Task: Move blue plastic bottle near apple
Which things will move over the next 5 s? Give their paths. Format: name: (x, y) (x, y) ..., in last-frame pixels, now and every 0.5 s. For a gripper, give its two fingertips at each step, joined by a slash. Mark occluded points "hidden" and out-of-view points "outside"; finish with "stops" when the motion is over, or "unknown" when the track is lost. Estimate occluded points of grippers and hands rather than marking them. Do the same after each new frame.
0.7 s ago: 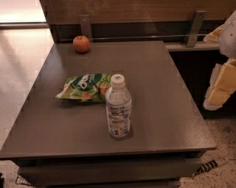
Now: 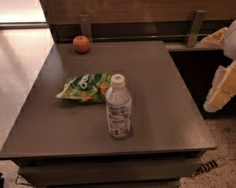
clear plastic water bottle: (118, 108) (118, 108) (118, 108) (118, 108) (118, 108) (118, 108) (118, 107) (117, 105) (117, 104) (115, 104) (117, 100)
robot gripper: (202, 43)/(207, 109) (184, 51)/(191, 115) (166, 60)/(175, 121) (153, 65)/(164, 124) (151, 65)/(162, 124) (143, 69)/(149, 128) (132, 75)/(136, 127) (119, 83)/(122, 123) (107, 90)/(108, 119) (105, 91)/(107, 118) (107, 86)/(109, 113)

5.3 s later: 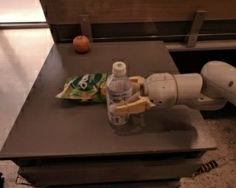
clear plastic water bottle: (119, 95) (129, 69) (131, 51) (129, 38) (128, 24) (121, 27) (114, 30) (111, 29) (109, 29) (107, 31) (104, 35)
robot gripper: (110, 82)/(111, 109) (122, 58)/(120, 81) (124, 43)/(122, 61) (123, 32)/(121, 46) (122, 21)/(119, 31) (115, 24)/(112, 33) (108, 27)/(105, 36) (106, 26)/(102, 34) (104, 25)/(101, 33) (103, 27)/(99, 34) (100, 31)/(96, 39)

